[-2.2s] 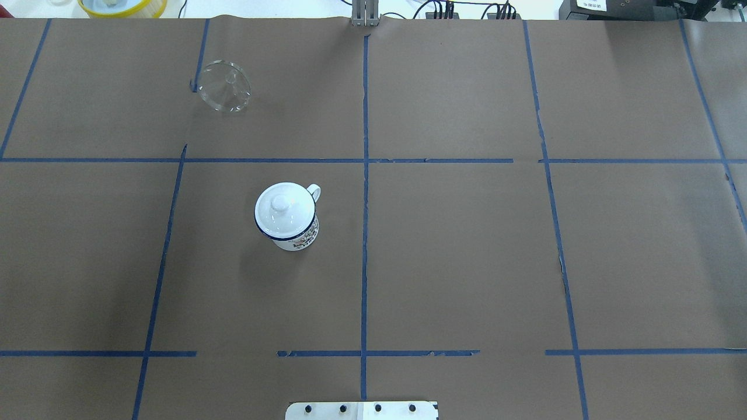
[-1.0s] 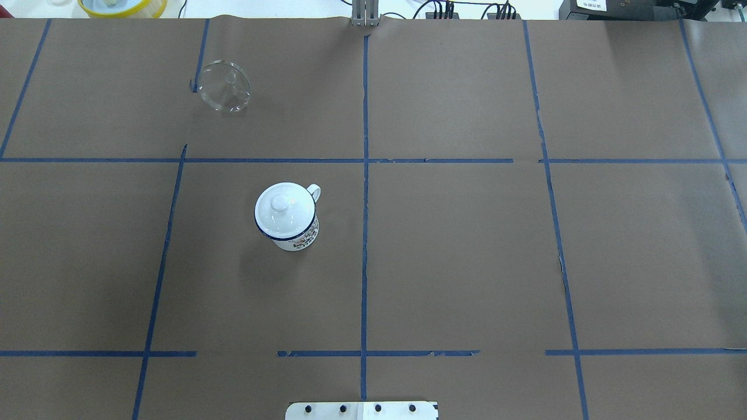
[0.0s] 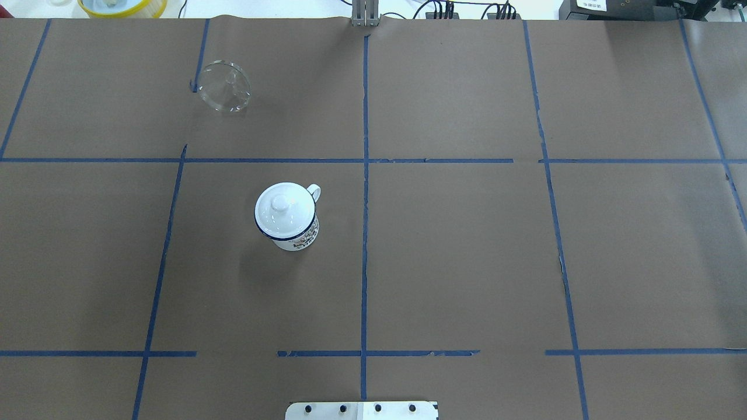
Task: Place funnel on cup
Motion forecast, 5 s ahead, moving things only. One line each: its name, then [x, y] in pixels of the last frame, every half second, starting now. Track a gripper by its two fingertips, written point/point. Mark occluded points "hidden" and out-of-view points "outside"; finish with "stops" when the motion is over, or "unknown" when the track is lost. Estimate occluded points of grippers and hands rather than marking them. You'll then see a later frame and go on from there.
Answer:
white lid with knob: [285, 210] [285, 210] [285, 210] [285, 210] [285, 210] [285, 210] [285, 210] [285, 210] [281, 210] [278, 210] [245, 202]
robot's left gripper: outside [116, 37]/outside [226, 78]/[250, 38] [239, 133]/[282, 110] [251, 167]/[298, 157] [258, 192]/[305, 186] [257, 195]/[302, 190] [260, 199]/[299, 196] [263, 204]/[299, 200] [267, 205]/[286, 204] [232, 195]/[252, 194]

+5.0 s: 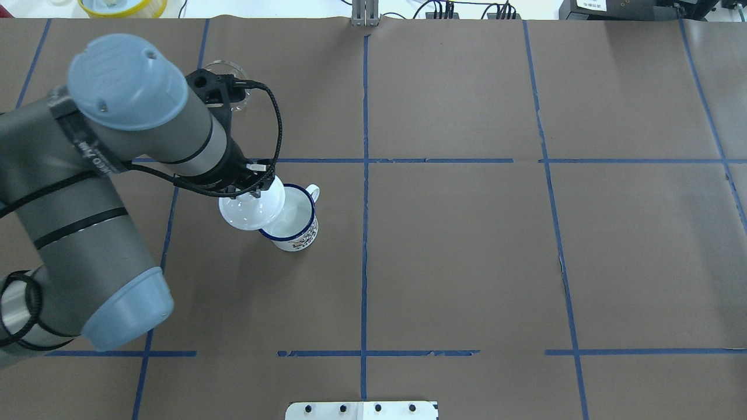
white lid with knob: [251, 199] [202, 235] [193, 258] [198, 264] [202, 270] stops
robot's left gripper: [238, 194]/[258, 193] [185, 227]/[205, 227] [175, 258]/[193, 259] [185, 263]/[202, 265] [187, 263]/[207, 265] [177, 228]/[224, 227] [187, 145]/[224, 114] [219, 112]/[232, 68] [217, 97]/[219, 54] [213, 81]/[211, 38] [214, 79]/[213, 40]

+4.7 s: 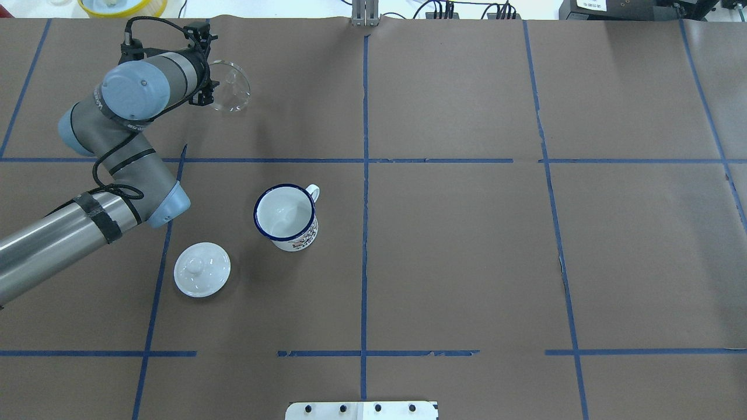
clear glass funnel: [223, 86] [223, 86] [223, 86] [224, 85] [230, 74] [237, 60] [208, 89] [211, 151] [247, 169] [262, 185] [277, 201]
robot's left gripper: [213, 80]/[212, 39] [215, 74]/[214, 43] [216, 70]/[216, 48] [217, 68]/[217, 52] [225, 51]/[225, 50] [241, 31]/[242, 29] [222, 61]/[223, 59] [242, 129]/[243, 128] [276, 154]/[277, 153] [288, 172]/[289, 171] [297, 187]/[299, 186]

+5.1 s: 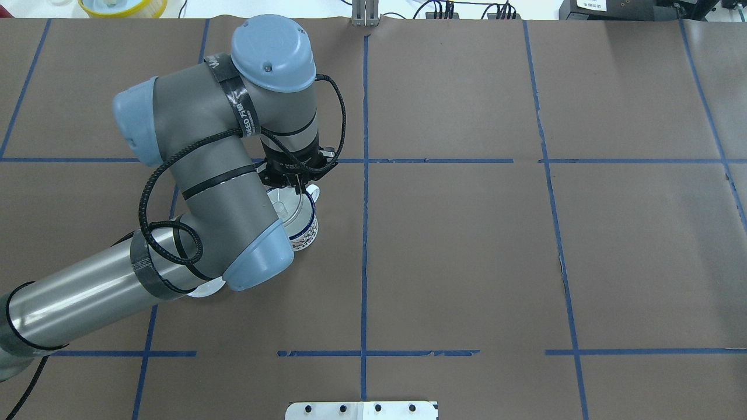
robot's left gripper: [299, 189]/[300, 188] [303, 192]/[305, 192] [307, 197]/[309, 197] [299, 202]/[320, 198] [231, 165]/[286, 160] [33, 65]/[92, 79] outside outside outside stops

